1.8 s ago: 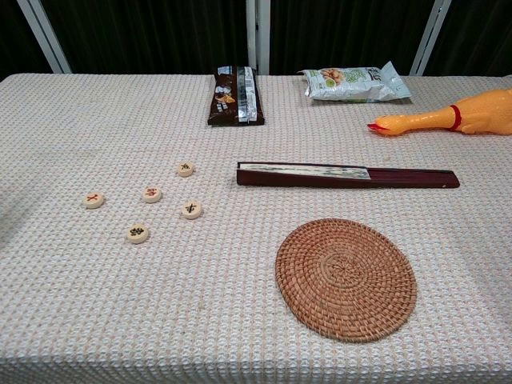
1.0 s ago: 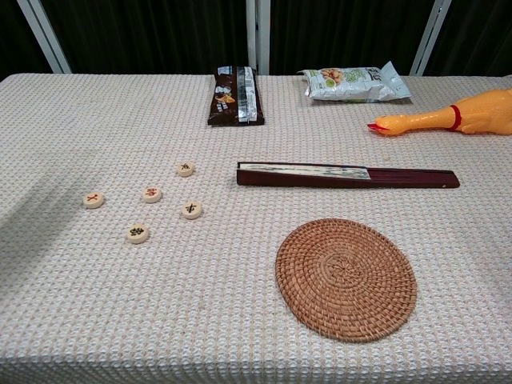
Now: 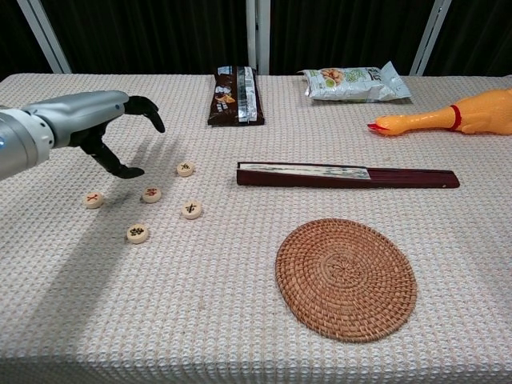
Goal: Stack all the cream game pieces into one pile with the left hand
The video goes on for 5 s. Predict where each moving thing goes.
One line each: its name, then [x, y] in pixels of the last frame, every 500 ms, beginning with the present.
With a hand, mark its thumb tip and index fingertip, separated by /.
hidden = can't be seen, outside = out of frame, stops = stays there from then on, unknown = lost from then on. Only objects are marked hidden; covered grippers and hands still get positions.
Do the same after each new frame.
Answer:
cream game piece with black character: [186, 169] [186, 169] [186, 169] [185, 169] [183, 166] [156, 158] [105, 165] [96, 185] [90, 196] stops
left robot hand: [142, 172]/[162, 130] [165, 179]/[178, 150] [178, 182]/[187, 158] [180, 182]/[187, 160] [179, 175]/[185, 157] [153, 166]/[158, 149] [101, 175]/[107, 155] [93, 195]/[98, 174] [87, 206]/[93, 186] [88, 206]/[95, 185] [90, 204]/[101, 180]

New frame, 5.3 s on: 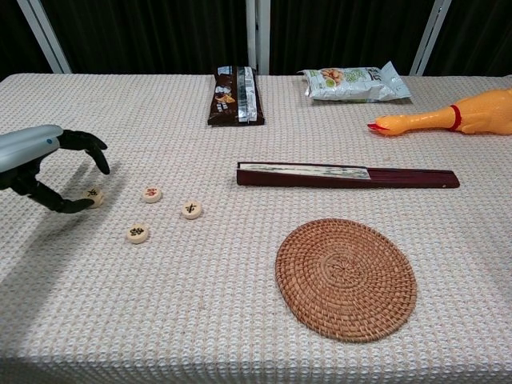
cream game piece with red character: [152, 194] [152, 194] [152, 194] [152, 194] [151, 193] [137, 185] [99, 185] [91, 187] stops
left robot hand: [92, 202]/[107, 172] [141, 191]/[155, 162] [144, 201]/[153, 178] [148, 203]/[155, 184] [148, 201]/[152, 183] [134, 193]/[139, 176] [97, 194]/[102, 174] [89, 197]/[93, 178] [87, 198]/[91, 179] [88, 198]/[95, 177] [105, 209]/[116, 184]

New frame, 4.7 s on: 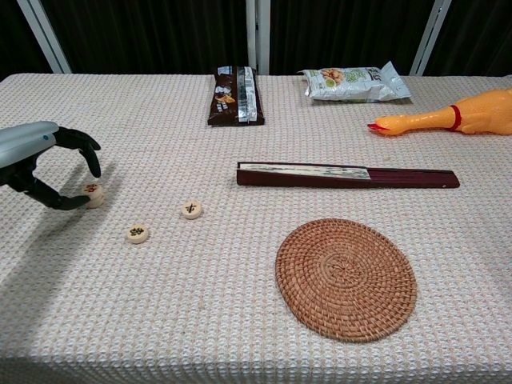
cream game piece with black character: [138, 234] [138, 234] [138, 233] [139, 233] [139, 233] [137, 234] [135, 237] [129, 223] [106, 179] [91, 183] [90, 186]
left robot hand: [88, 198]/[98, 175] [116, 215]/[129, 189] [133, 233]/[146, 207] [132, 244]/[143, 221] [134, 244]/[143, 223] [136, 246]/[143, 225] [133, 248]/[140, 227] [127, 235]/[134, 214] [105, 190]/[111, 169] [90, 194]/[96, 174] [90, 196]/[94, 176]

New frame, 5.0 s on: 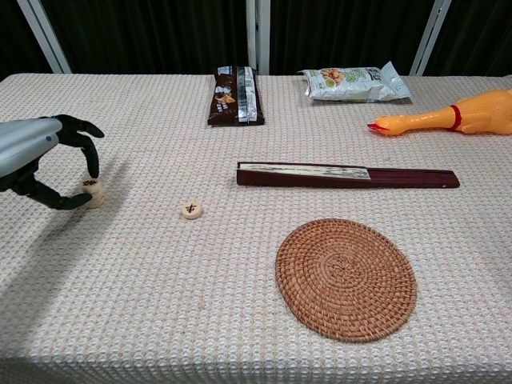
cream game piece with black character: [191, 210] [191, 210] [191, 210] [191, 210] [191, 210] [191, 210] [190, 212] [180, 205] [102, 172] [95, 177] [90, 179]
left robot hand: [90, 196]/[94, 176] [88, 197]/[97, 174] [100, 196]/[115, 163] [144, 209]/[161, 175] [177, 222]/[191, 192] [188, 225]/[197, 200] [187, 222]/[194, 202] [177, 214]/[183, 194] [99, 182]/[106, 161] [92, 187]/[99, 166] [87, 189]/[93, 169]

